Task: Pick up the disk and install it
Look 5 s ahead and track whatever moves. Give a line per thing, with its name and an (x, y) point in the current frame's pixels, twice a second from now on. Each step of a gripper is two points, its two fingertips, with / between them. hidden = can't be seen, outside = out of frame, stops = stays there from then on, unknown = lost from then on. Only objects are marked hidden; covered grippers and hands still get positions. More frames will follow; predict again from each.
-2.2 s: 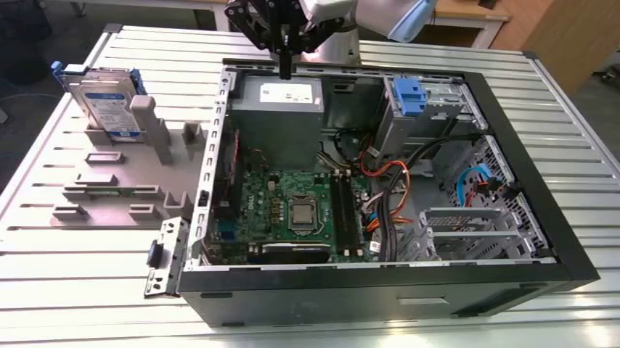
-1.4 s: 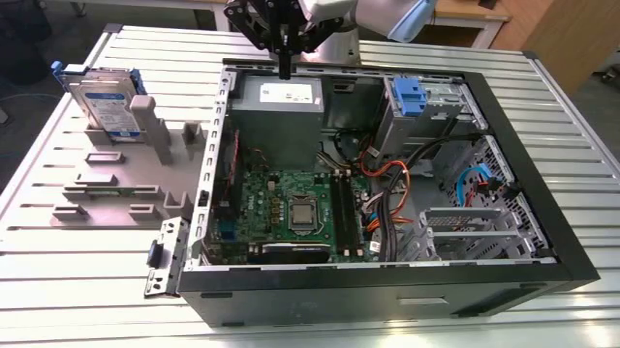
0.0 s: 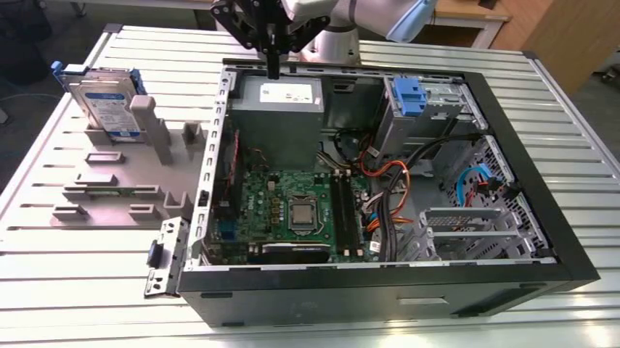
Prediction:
black robot gripper: (270, 78)/(277, 78) (266, 78)/(273, 78) (263, 77)/(270, 77) (261, 77)/(267, 77) (257, 77)/(264, 77) (254, 77)/(261, 77) (251, 77)/(258, 77) (248, 76)/(255, 76) (244, 76)/(250, 76) (238, 76)/(245, 76) (231, 76)/(238, 75)

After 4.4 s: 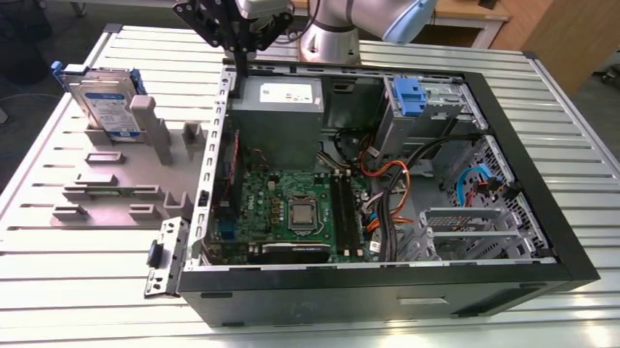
black robot gripper: (239, 76)/(246, 76) (232, 76)/(239, 75) (226, 76)/(233, 75) (222, 76)/(229, 75) (221, 76)/(228, 75) (219, 75)/(226, 75) (216, 75)/(222, 75) (213, 74)/(219, 74) (209, 73)/(215, 73) (206, 73)/(212, 73) (200, 72)/(205, 71)

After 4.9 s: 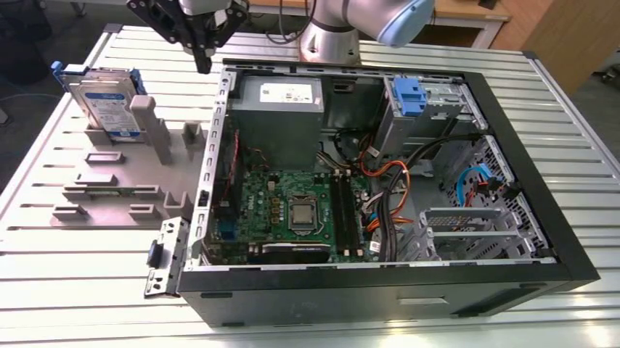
black robot gripper: (202, 72)/(207, 72) (192, 71)/(198, 71) (184, 70)/(190, 70) (178, 69)/(185, 69) (176, 69)/(183, 69) (175, 69)/(181, 69) (173, 69)/(179, 69) (169, 68)/(176, 68) (165, 68)/(171, 68) (160, 68)/(167, 68) (156, 68)/(162, 68)

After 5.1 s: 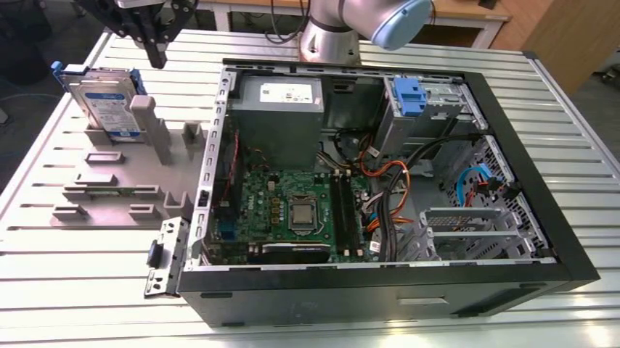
black robot gripper: (155, 68)/(161, 68) (152, 68)/(158, 68) (150, 68)/(156, 68) (149, 68)/(155, 68) (147, 67)/(153, 67) (145, 67)/(151, 67) (142, 67)/(148, 67) stops

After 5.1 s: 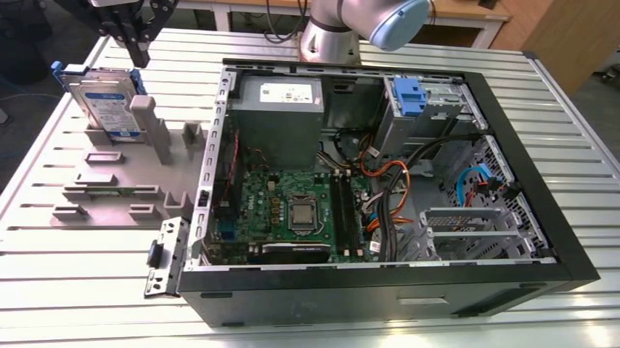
black robot gripper: (138, 67)/(144, 67) (136, 67)/(143, 67) (135, 67)/(142, 67) (134, 67)/(141, 67) (132, 67)/(139, 67) (131, 67)/(137, 67) (129, 67)/(135, 67) (127, 67)/(133, 67) (125, 66)/(131, 66) stops

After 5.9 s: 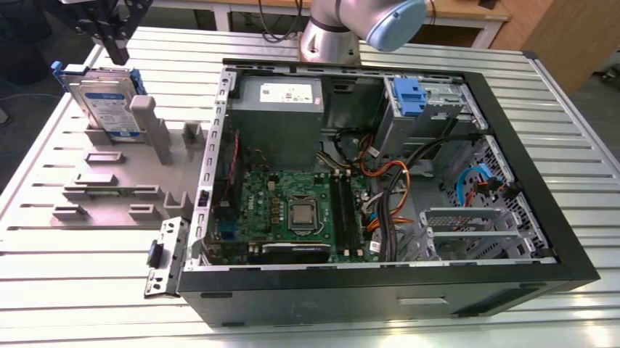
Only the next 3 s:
black robot gripper: (117, 64)/(123, 64) (113, 64)/(119, 64) (108, 64)/(113, 64) (102, 64)/(108, 64) (96, 64)/(101, 64) (90, 63)/(96, 63) (84, 62)/(90, 62)

